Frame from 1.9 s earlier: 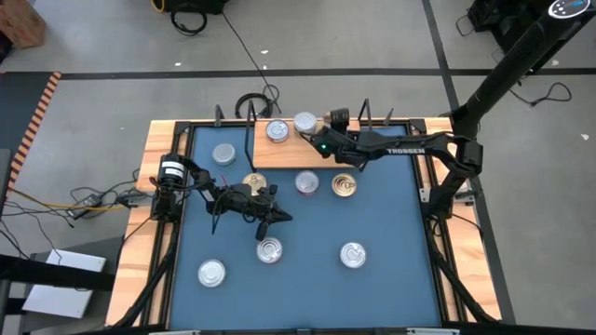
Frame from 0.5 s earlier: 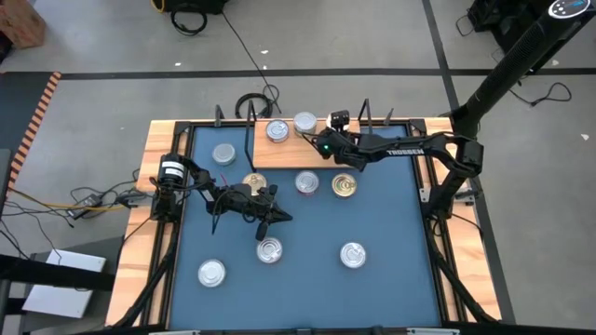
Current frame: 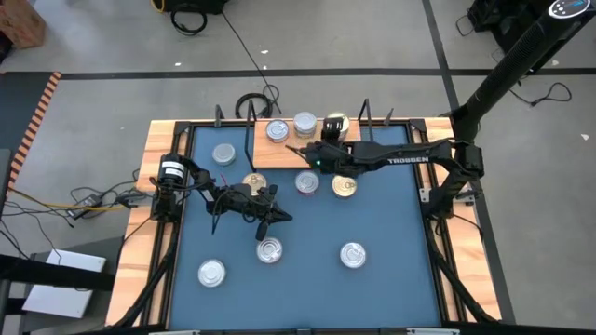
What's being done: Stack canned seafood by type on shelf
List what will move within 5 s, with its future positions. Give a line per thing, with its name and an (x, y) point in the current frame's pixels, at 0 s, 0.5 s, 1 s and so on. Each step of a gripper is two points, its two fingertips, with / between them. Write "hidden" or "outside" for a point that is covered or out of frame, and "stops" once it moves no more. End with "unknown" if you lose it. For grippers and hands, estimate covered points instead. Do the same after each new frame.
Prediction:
robot's left gripper: (292, 219)/(292, 219) (292, 219)/(292, 219) (292, 219)/(292, 219) (292, 219)/(292, 219) (292, 219)/(292, 219) (292, 224)/(292, 224) (286, 237)/(286, 237) (273, 235)/(273, 235) (258, 252)/(257, 254) (263, 260)/(261, 266) (264, 258)/(262, 263)
robot's right gripper: (323, 138)/(323, 130) (304, 166)/(304, 165) (295, 178)/(295, 177) (294, 190)/(294, 190) (298, 197)/(298, 197) (310, 201)/(310, 201) (319, 193)/(319, 192) stops

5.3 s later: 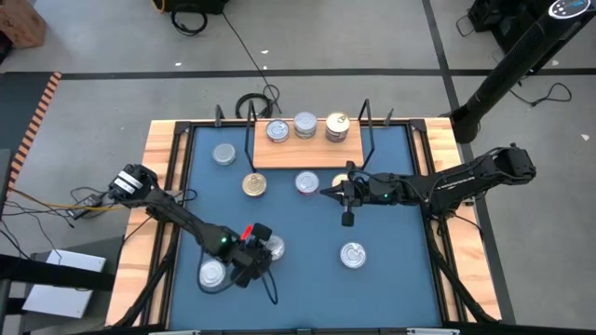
red can with silver lid: (272, 248) (269, 245) (272, 249) (279, 249) (281, 256) (284, 256) stops
robot's left gripper: (266, 254)/(264, 257) (266, 254)/(266, 254) (274, 254)/(274, 254) (279, 252)/(279, 252) (283, 258)/(283, 258) (281, 249)/(281, 249) (277, 238)/(277, 245) (283, 242)/(287, 257) stops

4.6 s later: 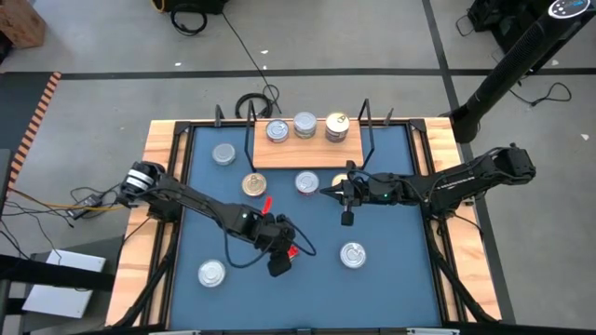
red can with silver lid: (287, 254) (287, 253) (285, 236) (282, 181) hidden hidden hidden hidden hidden hidden hidden
robot's left gripper: (282, 242)/(288, 260) (283, 242)/(286, 259) (284, 243)/(285, 252) (279, 166)/(281, 174) (277, 123)/(280, 131) (276, 125)/(278, 133) (277, 122)/(279, 129) (275, 127)/(278, 137) (276, 124)/(278, 135) (295, 129)/(298, 139) (306, 153)/(307, 157)

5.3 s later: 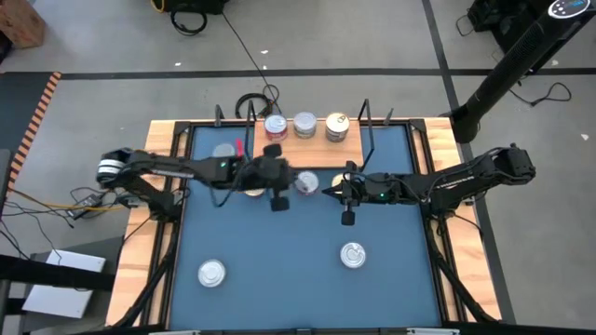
silver can with pale label: (211, 273) (211, 273) (211, 273) (211, 273) (212, 274) (226, 271) (240, 264) (243, 262) (247, 260) (263, 247) (271, 242)
robot's left gripper: (298, 174)/(298, 177) (269, 227)/(269, 229) (240, 266)/(239, 269) (224, 263)/(221, 270) (215, 260)/(214, 263) (229, 260)/(229, 260) (252, 249)/(252, 249) (245, 257)/(244, 259) (246, 258)/(246, 258) (267, 239)/(267, 239) (282, 230)/(282, 230)

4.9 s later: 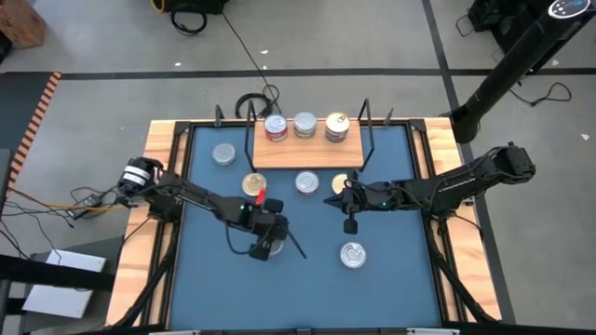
robot's left gripper: (279, 233)/(279, 233) (272, 241)/(272, 241) (269, 243)/(269, 243) (261, 248)/(261, 248) (264, 250)/(264, 250) (266, 245)/(266, 245) (271, 241)/(270, 242) (268, 245)/(266, 250) (265, 245)/(263, 249) (265, 246)/(264, 247) (270, 249)/(270, 249)
robot's right gripper: (324, 202)/(324, 201) (325, 203)/(325, 202) (316, 211)/(316, 210) (309, 218)/(309, 217) stops

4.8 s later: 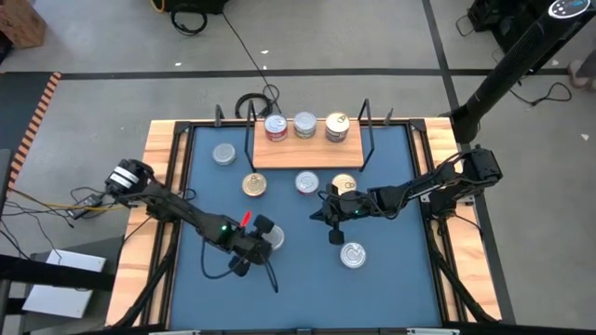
silver can with pale label: (272, 238) (276, 239) (280, 239) (282, 225) (281, 216) (286, 227) (289, 235) stops
robot's left gripper: (266, 249)/(266, 249) (272, 247)/(272, 247) (279, 246)/(279, 246) (283, 229)/(283, 229) (283, 213)/(283, 213) (281, 204)/(281, 204) (284, 207)/(284, 207) (288, 217)/(288, 217) (287, 208)/(287, 208) (287, 200)/(287, 200) (287, 198)/(287, 198)
robot's right gripper: (310, 218)/(310, 218) (310, 218)/(310, 218) (311, 218)/(311, 218) (312, 215)/(312, 214) (312, 214)/(312, 214) (313, 214)/(313, 214) (309, 221)/(309, 216) (303, 231)/(303, 229) (299, 232)/(299, 228) (290, 243)/(290, 239) (296, 249)/(295, 245)

